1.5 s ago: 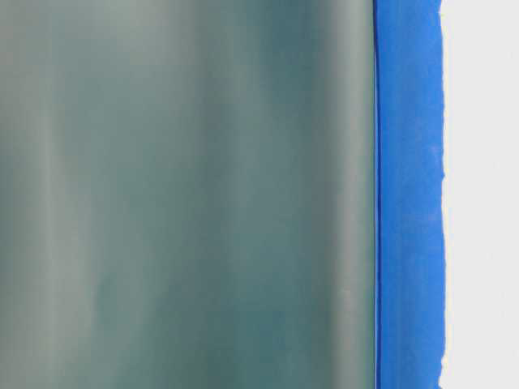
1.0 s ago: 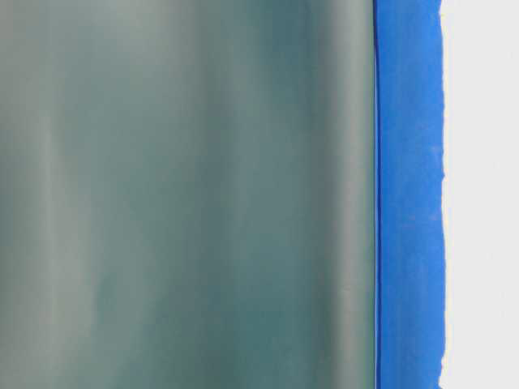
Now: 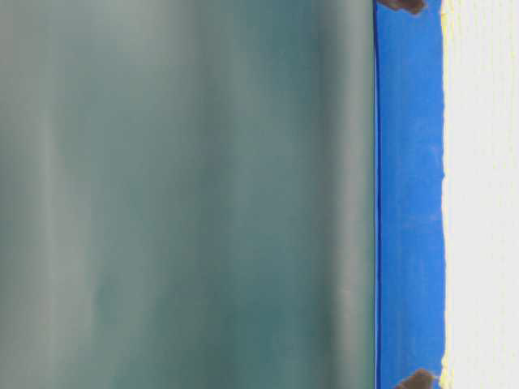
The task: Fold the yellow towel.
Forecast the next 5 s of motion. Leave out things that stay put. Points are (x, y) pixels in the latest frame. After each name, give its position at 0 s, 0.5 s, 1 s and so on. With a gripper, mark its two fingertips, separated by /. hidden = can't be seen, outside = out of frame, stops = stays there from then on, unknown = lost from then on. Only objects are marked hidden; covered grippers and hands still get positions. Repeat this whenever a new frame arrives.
yellow checked towel: (482, 194) (480, 193) (478, 192) (463, 191) (467, 190) (489, 188) (505, 182) (511, 169) stops
left gripper: (435, 377)/(423, 371) (441, 379)/(432, 374) (447, 381)/(442, 376) (415, 384)/(410, 380) outside outside outside outside outside outside outside
right gripper: (418, 11)/(399, 7) (429, 14)/(416, 14) (440, 17)/(433, 20) (413, 18)/(406, 22) outside outside outside outside outside outside outside

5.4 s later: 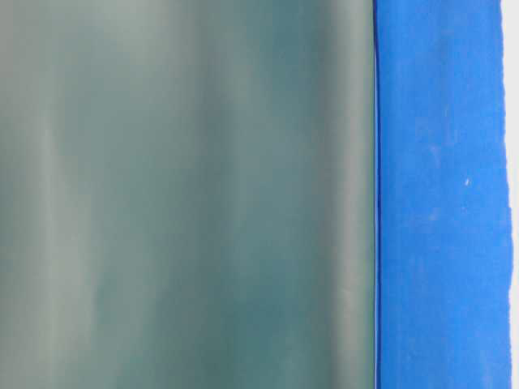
yellow checked towel: (513, 166) (504, 141) (470, 176) (445, 186) (402, 235) (403, 188) (416, 150) (429, 112) (439, 101) (446, 130) (454, 159)
left gripper: outside outside outside outside outside (328, 210)/(316, 205) (358, 136)/(346, 132) (389, 62)/(376, 57) (418, 39)/(405, 34) (446, 92)/(433, 86) (474, 144)/(461, 138)
right gripper: outside outside outside (346, 16)/(341, 21) (309, 79)/(304, 83) (289, 121)/(285, 124) (294, 126)/(290, 129) (299, 130)/(295, 133) (307, 140)/(303, 143) (320, 160)/(315, 163) (332, 179)/(327, 183)

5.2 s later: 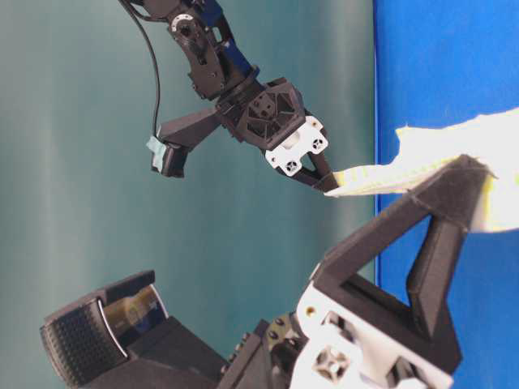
yellow checked towel: (457, 170) (466, 186) (465, 207) (465, 207) (465, 207) (465, 207) (465, 207) (461, 204) (453, 198) (446, 197) (447, 195)
left gripper: (485, 165)/(472, 159) (508, 172)/(466, 169) (361, 229)/(349, 222) (328, 246)/(318, 241) (353, 250)/(344, 245) (379, 240)/(371, 236) (411, 235)/(406, 230) (404, 233)/(399, 229) (385, 230)/(381, 227) (374, 238)/(369, 235) (392, 257)/(386, 253)
right gripper: (337, 187)/(332, 191) (348, 197)/(341, 202) (310, 174)/(303, 178) (315, 129)/(309, 135) (343, 136)/(336, 141) (386, 144)/(379, 148) (414, 151)/(408, 157) (409, 150)/(404, 154) (386, 151)/(381, 155) (376, 146)/(371, 150) (389, 131)/(383, 137)

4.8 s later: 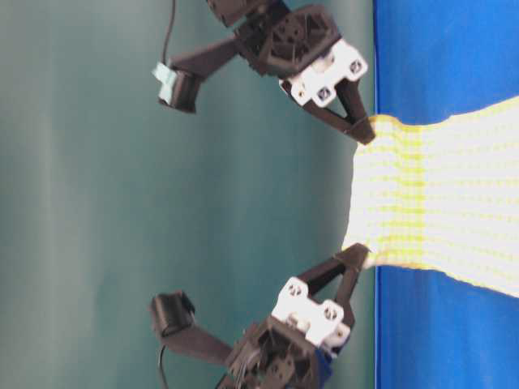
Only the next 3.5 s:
yellow checked towel: (440, 196) (457, 192) (481, 190) (486, 194) stops
left gripper: (367, 250)/(362, 246) (430, 268)/(422, 263) (489, 290)/(480, 284) (517, 296)/(516, 292) (517, 298)/(503, 298) outside outside outside
right gripper: (373, 138)/(367, 143) (414, 122)/(407, 128) (471, 106)/(460, 116) (512, 106)/(496, 116) (516, 110)/(482, 114) outside outside outside

